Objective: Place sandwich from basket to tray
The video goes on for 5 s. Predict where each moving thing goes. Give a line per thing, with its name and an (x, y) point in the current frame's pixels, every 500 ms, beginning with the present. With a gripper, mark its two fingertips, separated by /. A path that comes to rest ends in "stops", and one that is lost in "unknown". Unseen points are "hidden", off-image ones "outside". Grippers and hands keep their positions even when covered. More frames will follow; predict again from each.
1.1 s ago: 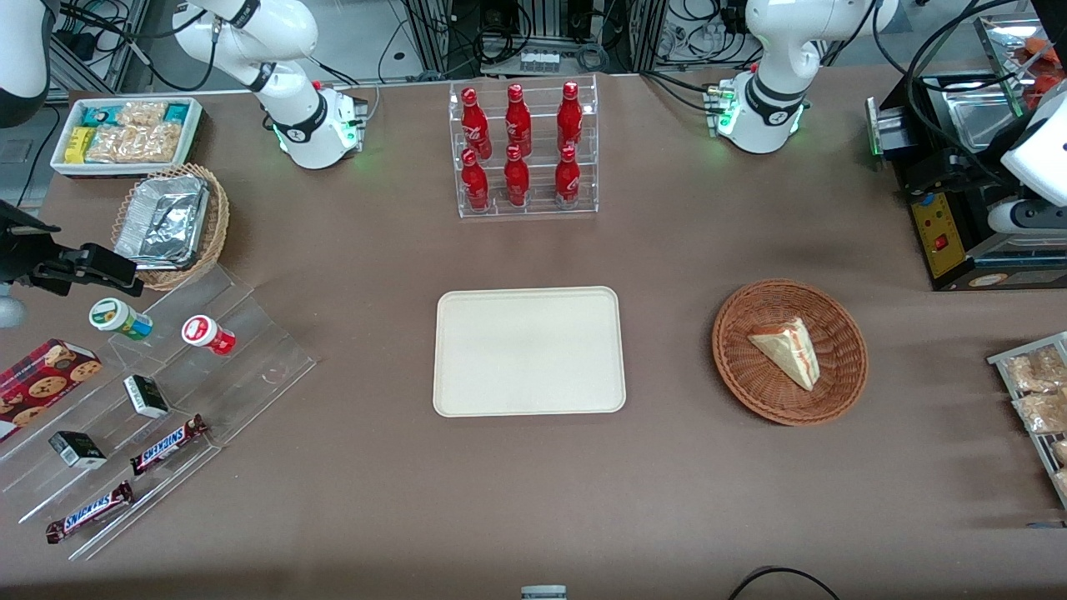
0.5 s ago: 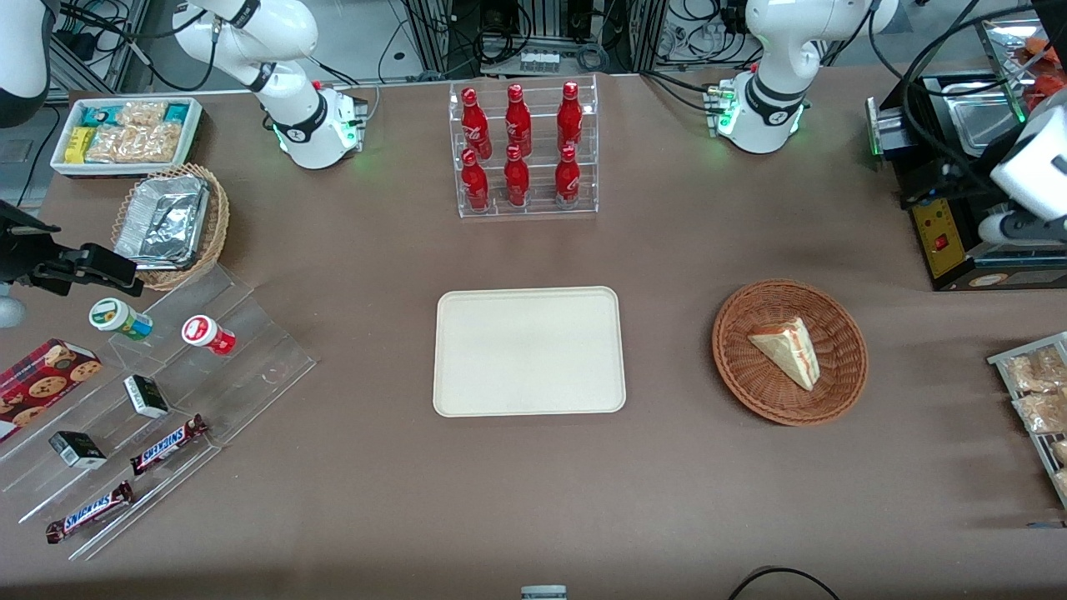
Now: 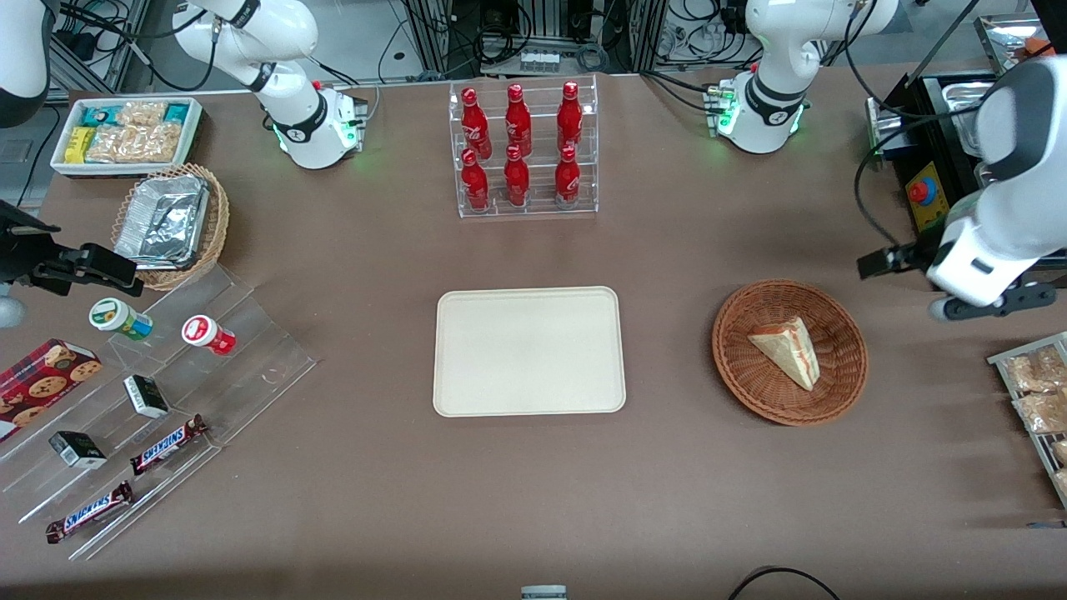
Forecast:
triangular sandwich: (789, 350) (789, 350) (789, 350) (789, 352) (789, 356) (775, 334) (682, 318) (564, 323) (532, 334) (523, 337) (522, 337)
gripper: (863, 273)/(922, 262) (824, 323)/(866, 298) (793, 333)/(829, 306) (768, 347)/(801, 321) (778, 348)/(790, 338) (781, 317)/(789, 312) (677, 284)/(685, 282) (556, 295)/(564, 294) (522, 312)/(529, 312) (518, 318)/(526, 318) (501, 321)/(534, 321)

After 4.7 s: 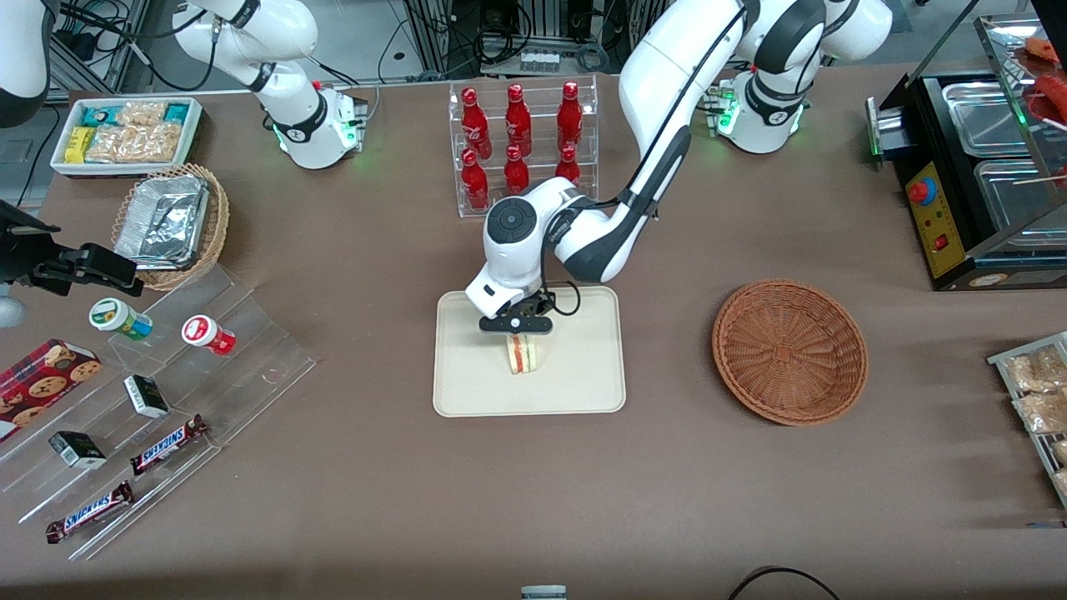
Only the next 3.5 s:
gripper: (514, 319)/(527, 319) (498, 315)/(543, 314) (533, 304)/(585, 291) (624, 287)/(677, 260) (723, 264)/(783, 235) (848, 236)/(917, 217) (902, 192)/(972, 189) unknown

